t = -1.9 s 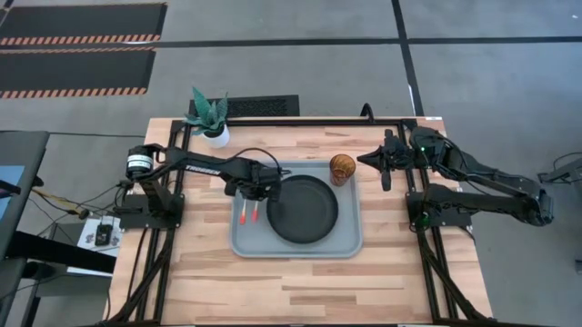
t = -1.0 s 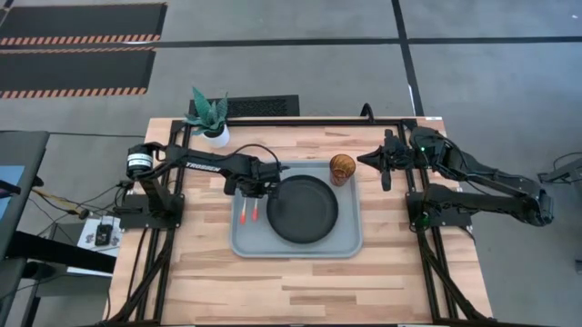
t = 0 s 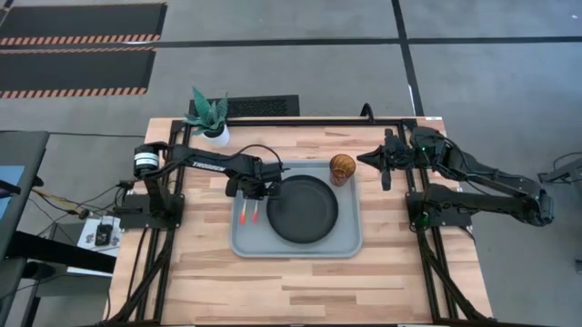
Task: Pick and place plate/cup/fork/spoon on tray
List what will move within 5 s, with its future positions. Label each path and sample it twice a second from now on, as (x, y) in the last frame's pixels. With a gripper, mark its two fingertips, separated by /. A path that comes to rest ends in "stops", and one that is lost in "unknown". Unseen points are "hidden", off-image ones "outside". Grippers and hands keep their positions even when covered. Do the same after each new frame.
robot's left gripper: (257, 198)/(257, 198) (257, 199)/(257, 199) (256, 199)/(258, 199) (255, 200)/(258, 200) (254, 201)/(259, 201) (252, 200)/(260, 201) (251, 200)/(259, 201) (251, 199)/(258, 200) (250, 193)/(258, 194) (254, 176)/(257, 178) (264, 185)/(264, 185)

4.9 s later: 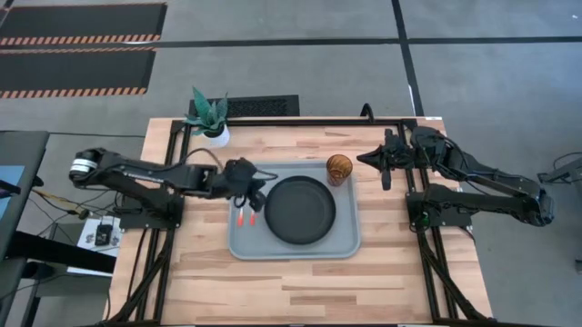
robot's left gripper: (264, 181)/(264, 181) (249, 190)/(249, 190) (229, 183)/(229, 183) (228, 195)/(228, 195) (227, 194)/(227, 194) (227, 193)/(227, 193) (228, 185)/(228, 185) stops
robot's right gripper: (357, 158)/(357, 158) (355, 162)/(355, 162) (354, 165)/(354, 165) (356, 176)/(356, 176) (362, 185)/(362, 185) stops

